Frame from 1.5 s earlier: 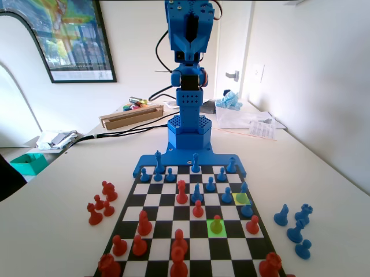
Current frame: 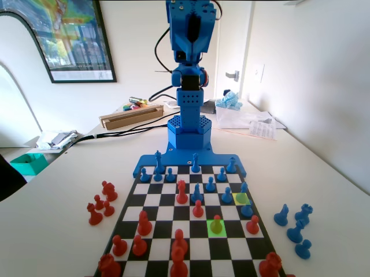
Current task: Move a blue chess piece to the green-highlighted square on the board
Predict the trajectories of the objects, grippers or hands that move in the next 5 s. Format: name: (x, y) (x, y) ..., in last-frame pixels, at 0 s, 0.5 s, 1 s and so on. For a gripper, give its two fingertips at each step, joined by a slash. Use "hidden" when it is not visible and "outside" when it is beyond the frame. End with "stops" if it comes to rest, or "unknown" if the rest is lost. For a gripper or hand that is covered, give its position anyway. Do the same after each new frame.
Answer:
red pawn: (216, 225) (216, 225) (216, 225) (216, 225) (216, 225) (216, 225) (216, 225) (214, 225) (204, 220) (150, 190) (78, 154)
gripper: (193, 79)/(193, 79) (198, 51)/(198, 51) (192, 108)/(192, 108) (196, 174)/(196, 174) (206, 223)/(200, 229) (216, 230)/(211, 239) (219, 230)/(214, 239) (216, 231)/(213, 238) (215, 232)/(215, 233) (163, 207)/(161, 208) (81, 168)/(79, 168)

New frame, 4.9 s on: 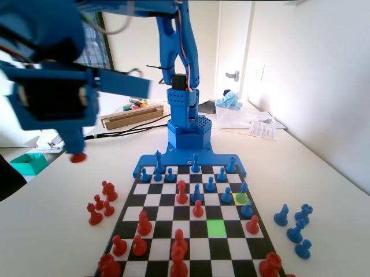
red pawn: (77, 151) (84, 165) (91, 178) (97, 189) (97, 192) stops
gripper: (88, 174)/(86, 174) (82, 178)/(80, 178) (102, 198)/(101, 198) (105, 199)/(104, 199) (102, 203)/(101, 204) (104, 204)/(93, 208) (100, 179)/(87, 185) (137, 180)/(124, 185) (207, 188)/(201, 193) (236, 185)/(233, 190) (250, 195)/(248, 200)

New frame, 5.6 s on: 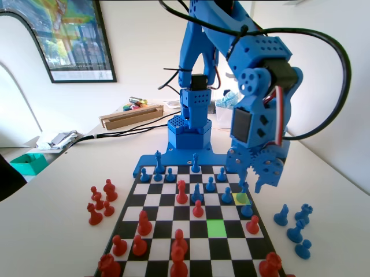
blue bishop: (242, 194) (242, 194) (242, 194) (242, 194) (242, 193) (219, 196) (197, 199) (213, 217) (218, 224) stops
gripper: (252, 199)/(250, 204) (249, 198)/(248, 202) (247, 199)/(245, 204) (243, 201)/(241, 205) (244, 201)/(244, 202) (243, 186)/(243, 188) (203, 210)/(202, 211) (217, 229)/(216, 230) (223, 233)/(223, 235) (225, 233)/(221, 240) (221, 224)/(213, 235)

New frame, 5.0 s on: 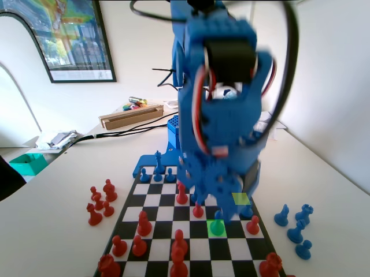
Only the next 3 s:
gripper: (221, 224)/(213, 235) (217, 129)/(217, 129) (210, 55)/(210, 55) (198, 87)/(198, 87) (194, 82)/(194, 82) (191, 79)/(191, 79) (191, 79)/(191, 79)

